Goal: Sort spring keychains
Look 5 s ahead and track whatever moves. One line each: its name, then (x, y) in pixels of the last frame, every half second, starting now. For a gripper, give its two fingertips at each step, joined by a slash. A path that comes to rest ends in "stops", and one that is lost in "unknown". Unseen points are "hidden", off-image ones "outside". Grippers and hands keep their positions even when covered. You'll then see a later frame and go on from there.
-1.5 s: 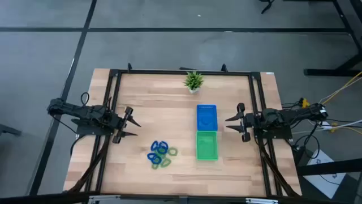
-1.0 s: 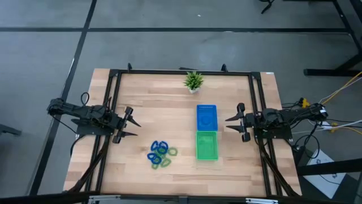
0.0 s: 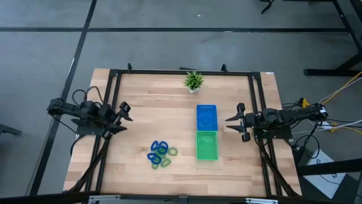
left gripper: (134, 121)/(127, 129) (145, 125)/(140, 133) (156, 130)/(152, 138) (165, 135)/(162, 143) (164, 140)/(160, 148) (163, 145)/(159, 153) (162, 147)/(159, 153) (162, 148)/(160, 152) (161, 149)/(160, 151) (161, 148)/(160, 149) (166, 142)/(165, 144)

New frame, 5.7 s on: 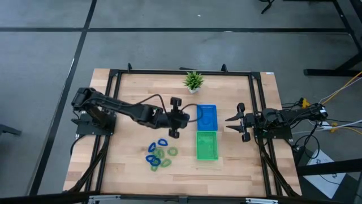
blue spring keychain: hidden hidden (196, 103) (199, 105) (202, 107) (204, 109) (204, 114) (204, 116) stops
left gripper: (182, 121)/(182, 123) (188, 111)/(188, 113) (198, 100)/(198, 102) (201, 102)/(201, 104) (204, 104)/(204, 106) (206, 107)/(206, 109) (206, 111)/(206, 113) (206, 109)/(206, 115) (206, 112)/(205, 119) (199, 125)/(198, 132) (185, 141)/(183, 148)

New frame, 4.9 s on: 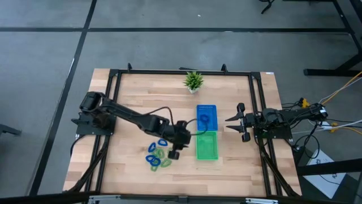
green spring keychain: (173, 151) hidden hidden hidden hidden (173, 151) (173, 151) hidden (174, 148) (174, 141) (174, 129)
left gripper: (187, 141)/(184, 147) (180, 145)/(178, 152) (174, 150)/(171, 156) (173, 148)/(171, 154) (173, 146)/(171, 152) (173, 144)/(171, 151) (174, 146)/(172, 152) (173, 148)/(172, 151) (173, 146)/(173, 147) (174, 136)/(174, 138) (175, 124)/(175, 125)

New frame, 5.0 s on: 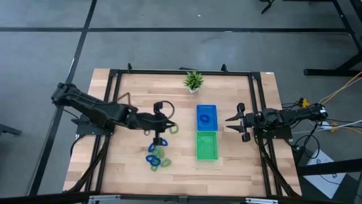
green spring keychain: (174, 129) (176, 117) (189, 123) (195, 125) (198, 128) (202, 136) hidden hidden hidden (205, 142) (205, 142)
left gripper: (175, 124)/(175, 125) (178, 112)/(178, 114) (192, 118)/(192, 120) (197, 120)/(197, 121) (200, 124)/(200, 125) (205, 132)/(205, 134) (208, 137)/(207, 139) (208, 139)/(208, 142) (209, 137)/(206, 143) (209, 134)/(208, 141) (195, 137)/(193, 144)

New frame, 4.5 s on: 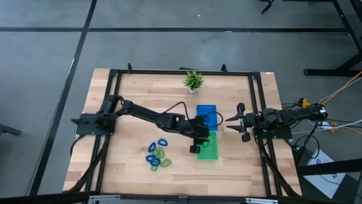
left gripper: (209, 134)/(208, 141) (195, 137)/(193, 144) (181, 140)/(178, 147) (171, 140)/(168, 146) (166, 138)/(163, 145) (163, 137)/(161, 143) (162, 138)/(160, 144) (162, 140)/(161, 143) (163, 139)/(161, 141) (164, 137)/(162, 139) (165, 135)/(164, 137)

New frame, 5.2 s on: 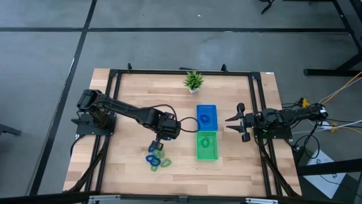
blue spring keychain: (166, 137) (163, 128) (160, 121) (164, 118) (173, 113) (181, 107) (188, 106) (195, 107) (203, 107) (206, 109) (206, 110)
left gripper: (165, 134)/(164, 136) (162, 125)/(161, 127) (160, 118)/(160, 120) (165, 114)/(165, 116) (175, 109)/(175, 111) (182, 104)/(182, 106) (190, 103)/(190, 104) (198, 104)/(198, 106) (206, 105)/(206, 107) (209, 107)/(209, 109) (209, 108)/(208, 111)

